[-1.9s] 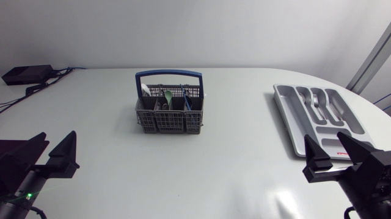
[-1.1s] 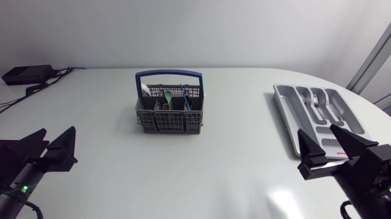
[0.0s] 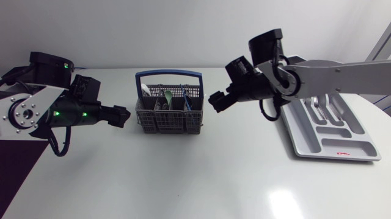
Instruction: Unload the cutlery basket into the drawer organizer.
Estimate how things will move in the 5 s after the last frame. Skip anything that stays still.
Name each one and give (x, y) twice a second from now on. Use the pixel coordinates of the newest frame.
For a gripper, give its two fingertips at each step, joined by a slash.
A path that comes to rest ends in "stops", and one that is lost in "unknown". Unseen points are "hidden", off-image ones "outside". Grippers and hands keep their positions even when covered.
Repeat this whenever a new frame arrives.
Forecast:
gray cutlery basket with blue handle: (170, 107) (170, 107) (184, 119) (185, 123) (186, 127) (188, 131) stops
small metal spoon: (164, 109) (165, 109) (180, 123) (181, 127) (182, 132) (184, 136) (180, 136) stops
green plastic spoon: (169, 103) (169, 103) (181, 115) (182, 119) (183, 123) (185, 127) (182, 126) stops
blue straw: (186, 102) (187, 102) (201, 114) (203, 118) (205, 123) (208, 127) (205, 126) stops
long metal spoon: (188, 106) (188, 106) (202, 118) (204, 122) (206, 127) (208, 131) (206, 130) stops
white plastic utensil: (147, 93) (147, 93) (155, 109) (156, 111) (157, 113) (158, 114) (157, 113) (156, 113) hidden hidden hidden
robot's left gripper: (109, 109)/(132, 114) (109, 104)/(132, 110) (111, 104)/(134, 111) (118, 112)/(140, 122) (130, 127)/(148, 141) (137, 133)/(152, 145) (128, 128)/(144, 140) (147, 117)/(163, 131) (170, 133)/(181, 140) (176, 132)/(184, 137) (182, 135)/(184, 136)
robot's right gripper: (208, 103)/(227, 92) (198, 93)/(205, 89) (212, 103)/(215, 101) (221, 116)/(237, 105) (249, 125)/(255, 121) (229, 137)/(232, 135) (225, 140)/(228, 138) (229, 143)/(245, 131) (232, 141)/(250, 128) (234, 140)/(252, 127) (235, 143)/(254, 129)

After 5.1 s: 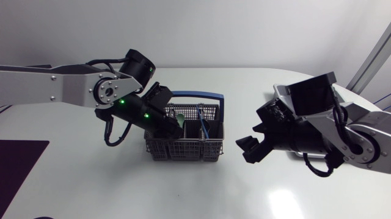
small metal spoon: (179, 136) (178, 118) (176, 100) (207, 128) (224, 162) (229, 180) (230, 183) (235, 182) (278, 156) (330, 140) (352, 133)
green plastic spoon: (181, 126) (179, 127) (177, 128) hidden hidden hidden hidden hidden (174, 130) stops
robot's left gripper: (183, 135)/(184, 136) (180, 123)/(180, 123) (169, 90)/(169, 90) (207, 125)/(207, 125) (227, 166)/(227, 166) (227, 185)/(228, 185) (228, 189)/(228, 189) (221, 165)/(226, 179) (182, 94)/(199, 107) (167, 107)/(184, 120) (159, 114)/(176, 127)
robot's right gripper: (236, 144)/(254, 131) (238, 145)/(257, 131) (244, 141)/(264, 124) (249, 147)/(267, 119) (235, 184)/(243, 146) (229, 194)/(231, 174) (223, 189)/(223, 184) (225, 190)/(225, 190) (270, 157)/(270, 157) (321, 145)/(321, 145) (345, 136)/(345, 136)

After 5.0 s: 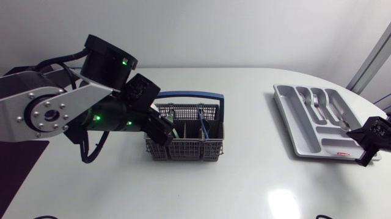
small metal spoon: (352, 133) (349, 145) (344, 152) stops
green plastic spoon: (174, 130) (174, 130) (174, 130) (174, 130) (174, 130) (174, 130) (180, 120) (187, 109) (196, 101) (215, 103) (217, 104)
robot's left gripper: (159, 114)/(176, 127) (159, 116)/(175, 130) (156, 116)/(172, 128) (156, 120)/(172, 128) (164, 116)/(175, 121) (169, 119)/(172, 121) (168, 115)/(169, 116) (162, 91)/(162, 91) (190, 86)/(190, 86) (208, 83)/(208, 83) (208, 84)/(208, 84)
robot's right gripper: (345, 136)/(345, 136) (344, 147)/(349, 140) (352, 143)/(368, 127) (327, 139)/(346, 123) (304, 141)/(324, 123) (300, 147)/(320, 128) (298, 148)/(318, 128) (293, 149)/(313, 127) (258, 129)/(278, 104) (214, 109)/(234, 89) (206, 105)/(216, 95)

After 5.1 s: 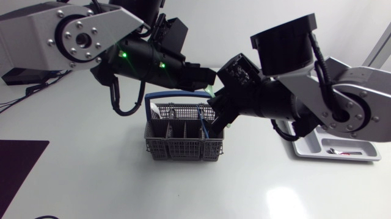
green plastic spoon: (218, 104) (217, 104) (238, 121) (302, 131) (338, 138) (347, 143) (345, 147) stops
robot's left gripper: (208, 84)/(208, 84) (204, 85)/(208, 86) (179, 60)/(195, 60) (173, 89)/(188, 93) (181, 104)/(195, 110) (185, 110)/(200, 116) (189, 109)/(204, 115) (192, 113)/(207, 118) (196, 111)/(207, 114) (202, 110)/(204, 110) (206, 109)/(206, 109)
robot's right gripper: (208, 103)/(215, 97) (207, 102)/(208, 101) (230, 122)/(230, 121) (298, 134)/(298, 132) (336, 136)/(337, 135) (341, 146)/(341, 144) (346, 152)/(346, 143) (339, 147)/(345, 132) (320, 160)/(327, 144) (316, 163)/(322, 145) (312, 165)/(319, 145)

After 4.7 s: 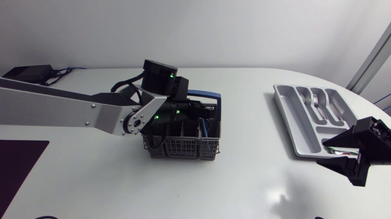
blue straw: (203, 125) hidden hidden (212, 104) (214, 110) (226, 112) (255, 117) (312, 112) (305, 119) (298, 125) (294, 130)
robot's left gripper: (205, 108)/(206, 108) (212, 111)/(212, 111) (212, 69)/(213, 69) (214, 67)/(215, 68) (215, 74)/(215, 74) (210, 71)/(216, 71) (185, 46)/(199, 48) (183, 73)/(194, 86) (190, 110)/(194, 127) (197, 111)/(197, 128) (201, 113)/(200, 128)
robot's right gripper: (314, 164)/(321, 146) (307, 167)/(315, 146) (283, 154)/(294, 132) (228, 126)/(239, 107) (207, 112)/(213, 105) (207, 116)/(207, 115) (249, 124)/(249, 124) (307, 115)/(307, 115) (301, 121)/(302, 121) (294, 123)/(304, 124) (292, 127)/(306, 127)

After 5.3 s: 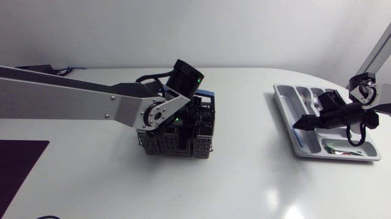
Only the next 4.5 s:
long metal spoon: hidden hidden hidden hidden hidden hidden hidden (261, 140) (258, 142) (269, 147)
robot's left gripper: (201, 111)/(199, 125) (199, 116)/(197, 123) (199, 119)/(198, 121) (206, 101)/(206, 102) (194, 97)/(193, 99) (221, 132)/(221, 133) (238, 127)/(238, 127) (240, 127)/(240, 127) (236, 124)/(239, 128) (221, 81)/(241, 96)
robot's right gripper: (292, 128)/(305, 128) (291, 132)/(304, 131) (291, 136)/(304, 134) (292, 137)/(305, 135) (291, 134)/(306, 127) (264, 151)/(280, 131) (248, 149)/(262, 128) (247, 141)/(253, 132) (248, 139)/(248, 138) (254, 148)/(254, 148)

